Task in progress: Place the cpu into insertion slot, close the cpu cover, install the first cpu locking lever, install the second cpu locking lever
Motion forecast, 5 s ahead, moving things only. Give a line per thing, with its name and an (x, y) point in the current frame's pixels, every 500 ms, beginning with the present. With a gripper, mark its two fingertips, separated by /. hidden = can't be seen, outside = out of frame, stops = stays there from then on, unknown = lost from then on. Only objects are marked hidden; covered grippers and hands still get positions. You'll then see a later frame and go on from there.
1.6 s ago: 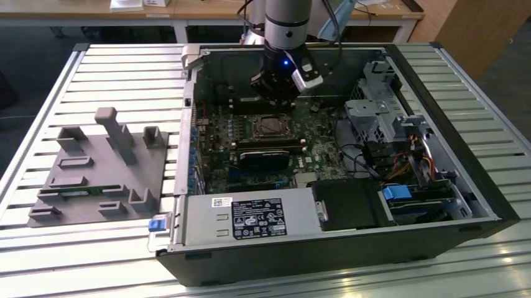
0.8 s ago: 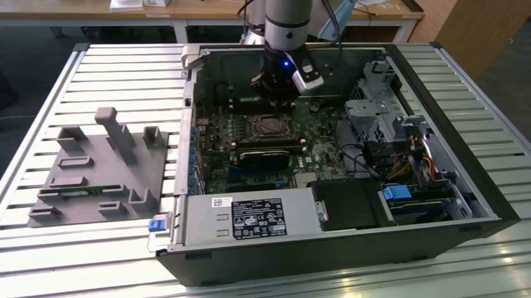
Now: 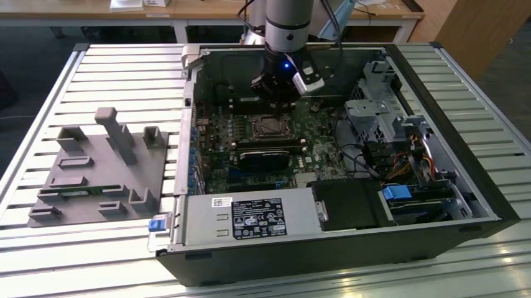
gripper: (278, 118)/(277, 118) (278, 120)/(278, 120) (278, 122)/(278, 122) (279, 121)/(278, 121) (279, 118)/(279, 118) (279, 118)/(279, 118) (280, 123)/(280, 123) (281, 126)/(280, 126) (281, 127)/(281, 127) (282, 131)/(281, 131) (282, 134)/(282, 134)

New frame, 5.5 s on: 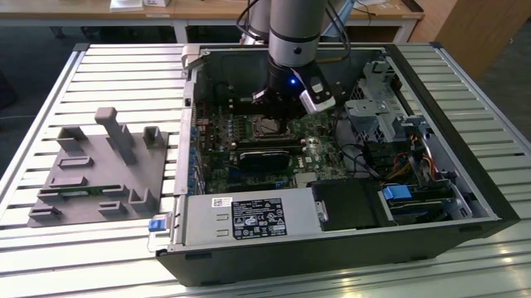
gripper: (282, 135)/(282, 135) (278, 135)/(277, 135) (274, 136)/(273, 136) (273, 133)/(273, 133) (272, 135)/(272, 135) (272, 136)/(271, 136) (269, 137)/(269, 137) (268, 139)/(268, 139) (268, 140)/(268, 140) (267, 141)/(267, 141) (263, 142)/(263, 142)

